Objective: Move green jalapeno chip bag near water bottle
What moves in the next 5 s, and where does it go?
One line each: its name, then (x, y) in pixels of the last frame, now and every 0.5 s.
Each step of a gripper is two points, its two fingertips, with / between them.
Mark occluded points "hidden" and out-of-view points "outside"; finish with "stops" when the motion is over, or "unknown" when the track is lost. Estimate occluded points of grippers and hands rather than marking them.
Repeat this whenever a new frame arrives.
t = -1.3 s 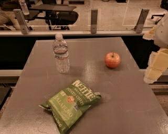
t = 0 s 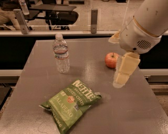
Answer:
green jalapeno chip bag: (70, 104) (70, 104) (70, 104) (70, 104) (71, 104) (72, 101) (72, 92) (74, 85) (75, 80) (76, 77) (76, 78)
robot gripper: (117, 86)/(109, 41) (99, 102)/(88, 53) (87, 118)/(73, 67) (85, 119)/(72, 75) (84, 113)/(74, 82) (83, 106)/(78, 88) (82, 93)/(80, 85) (82, 86)/(80, 78) (83, 81)/(81, 73) (84, 79)/(82, 71) (84, 80)/(82, 72)

